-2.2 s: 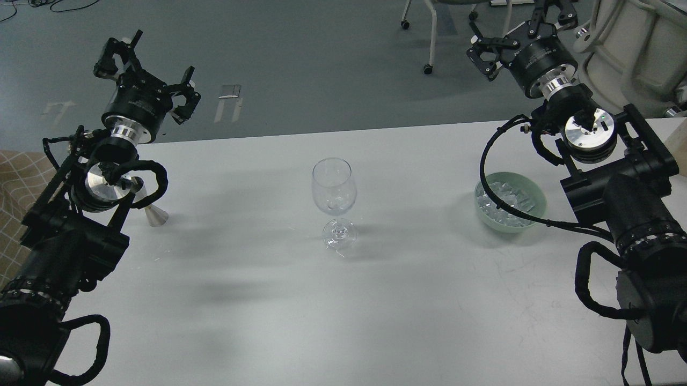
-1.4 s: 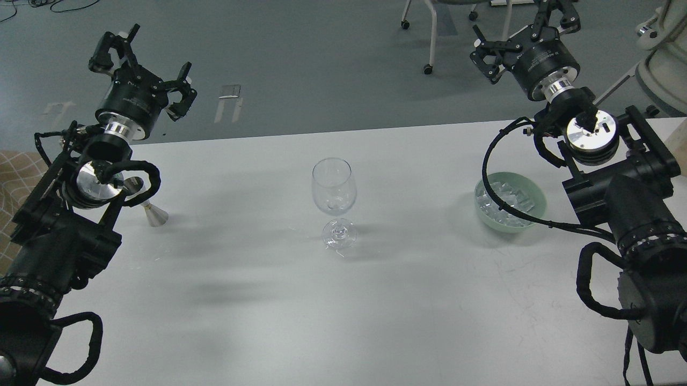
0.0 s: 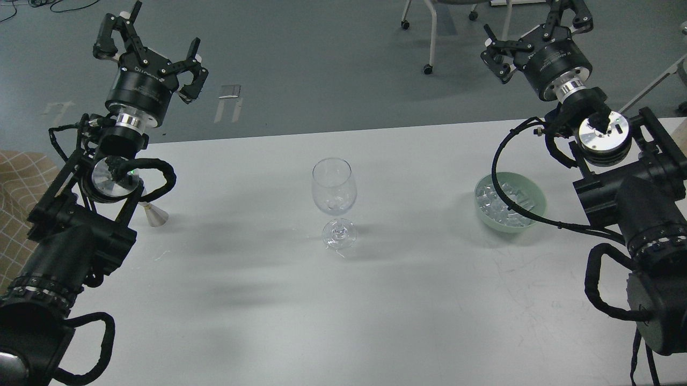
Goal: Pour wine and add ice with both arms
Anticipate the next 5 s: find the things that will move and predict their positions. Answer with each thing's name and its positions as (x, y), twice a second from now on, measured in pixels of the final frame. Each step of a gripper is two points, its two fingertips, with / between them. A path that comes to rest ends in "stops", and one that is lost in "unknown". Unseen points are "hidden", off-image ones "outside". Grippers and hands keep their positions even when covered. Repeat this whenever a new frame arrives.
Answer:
robot's left gripper: (137, 3)/(192, 37) (142, 14)/(199, 47) (127, 40)/(181, 79) (61, 153)/(118, 188) (89, 216)/(146, 236) (120, 227)/(173, 244) (125, 230)/(178, 237) (142, 220)/(193, 227) (145, 220)/(193, 224) (136, 223)/(183, 225) (128, 217)/(174, 218)
robot's right gripper: outside/(489, 25) (551, 2)/(499, 37) (565, 25)/(512, 59) (579, 39)/(526, 72) (573, 55)/(521, 86) (574, 64)/(523, 95) (573, 68)/(522, 99) (575, 74)/(525, 104) (575, 77)/(525, 107) (576, 81)/(526, 110) (576, 83)/(526, 112)

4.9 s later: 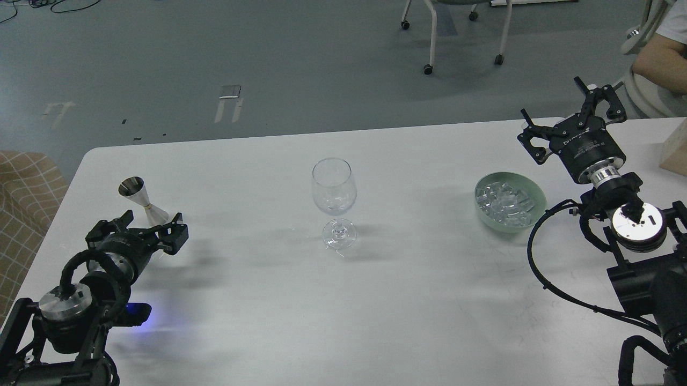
steel jigger: (144, 202) (144, 202) (144, 202) (142, 201) (140, 200) (140, 200) (140, 200) (140, 198) (140, 187) (141, 161) (153, 142)
robot's left gripper: (130, 214)/(176, 216) (127, 211)/(171, 211) (117, 207)/(162, 207) (114, 205)/(150, 204) (118, 196)/(152, 195) (124, 195)/(154, 194) (130, 192)/(152, 191) (133, 188)/(149, 188) (136, 184)/(148, 183) (138, 156)/(147, 156) (154, 130)/(156, 130)
robot's right gripper: (576, 82)/(526, 111) (578, 89)/(528, 118) (582, 89)/(531, 119) (581, 89)/(531, 119) (583, 89)/(533, 119) (583, 90)/(533, 120) (583, 90)/(533, 120) (589, 89)/(539, 119) (590, 89)/(540, 119) stops

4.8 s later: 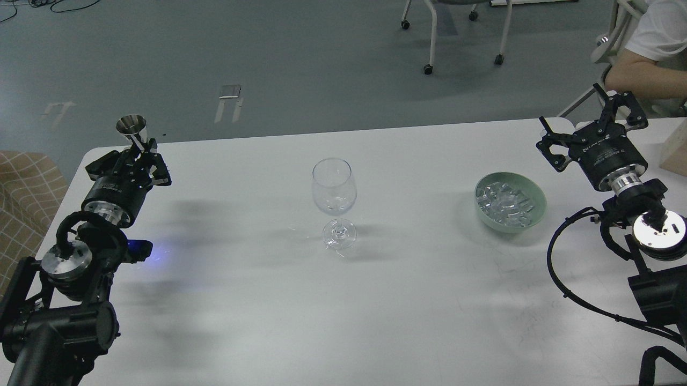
steel jigger: (143, 145) (177, 136) (215, 143) (253, 149) (267, 145) (276, 151) (286, 152) (287, 152) (287, 154) (287, 153) (295, 150)
robot's left gripper: (143, 140)/(147, 140) (187, 131)/(187, 131) (243, 138)/(243, 138) (266, 149)/(266, 149) (278, 133)/(278, 133) (290, 141)/(290, 141) (299, 141)/(299, 141) (298, 145)/(298, 145) (297, 145)/(297, 145) (293, 146)/(293, 146) (296, 141)/(296, 141)

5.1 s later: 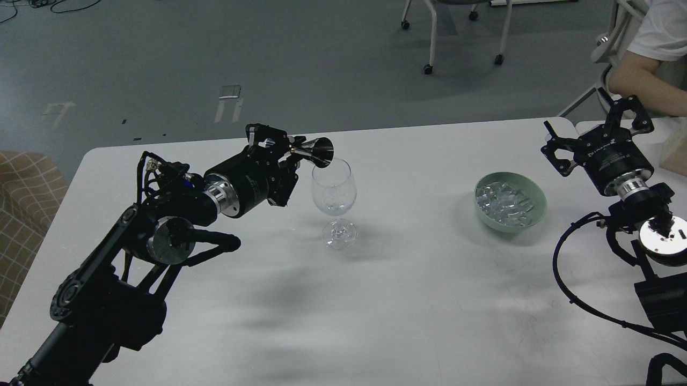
steel jigger: (296, 149) (294, 138) (290, 129) (291, 118) (290, 110) (291, 102) (302, 98) (301, 100) (288, 113) (236, 125) (182, 152)
robot's left gripper: (302, 143)/(302, 143) (300, 133)/(300, 133) (297, 123)/(297, 123) (298, 111)/(298, 111) (298, 102)/(298, 102) (294, 94)/(294, 94) (307, 88)/(307, 88) (312, 85)/(312, 85) (293, 104)/(293, 104) (215, 91)/(215, 91) (147, 148)/(147, 148)
robot's right gripper: (600, 92)/(549, 123) (600, 92)/(549, 123) (605, 90)/(553, 121) (605, 90)/(553, 121) (606, 90)/(554, 121) (610, 89)/(558, 120) (611, 88)/(559, 120) (613, 88)/(560, 120) (613, 90)/(561, 121) (612, 98)/(561, 129) (615, 96)/(564, 128)

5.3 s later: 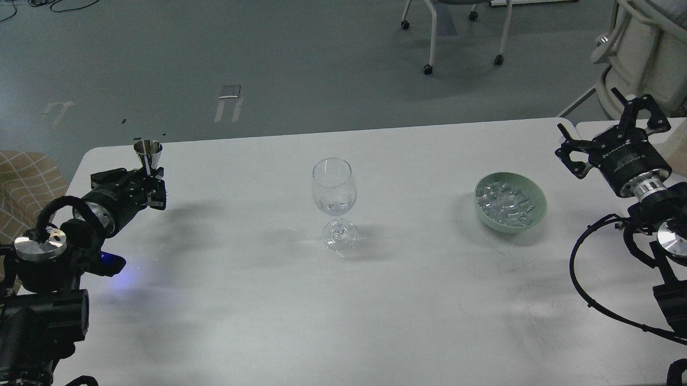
steel jigger: (151, 167) (157, 182) stops
robot's left gripper: (153, 167)/(153, 167) (156, 183)/(161, 185) (151, 183)/(165, 187) (149, 177)/(167, 182) (132, 167)/(175, 180) (126, 132)/(172, 150) (124, 93)/(172, 123) (116, 53)/(168, 86) (115, 17)/(161, 63) (125, 29)/(166, 75) (128, 21)/(170, 68)
robot's right gripper: (614, 93)/(563, 125) (618, 91)/(567, 124) (619, 93)/(568, 127) (620, 91)/(569, 124) (620, 93)/(569, 126) (625, 90)/(573, 124) (632, 71)/(578, 108) (656, 35)/(603, 84) (585, 30)/(569, 81) (529, 55)/(563, 74) (503, 101)/(548, 94)

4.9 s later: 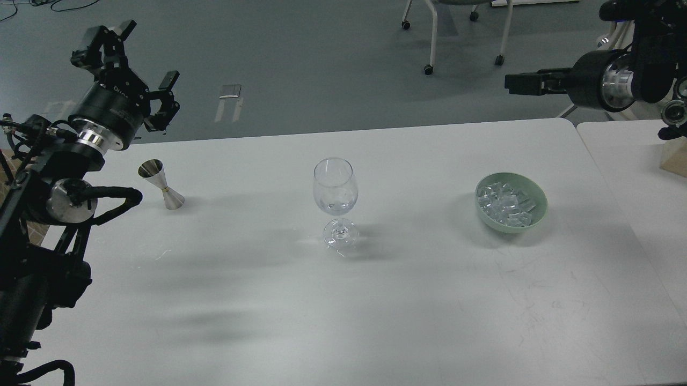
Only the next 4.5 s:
robot's left gripper: (129, 22)/(172, 69) (128, 31)/(170, 77) (129, 46)/(169, 90) (131, 52)/(170, 95) (129, 58)/(170, 100) stops
robot's right gripper: (508, 85)/(554, 80) (520, 161)/(559, 153) (505, 198)/(541, 190) (501, 209)/(534, 200) (510, 212)/(527, 208) (507, 209)/(524, 205) (507, 208)/(524, 204) (502, 206)/(523, 201) (501, 203)/(523, 198) (500, 198)/(513, 195)

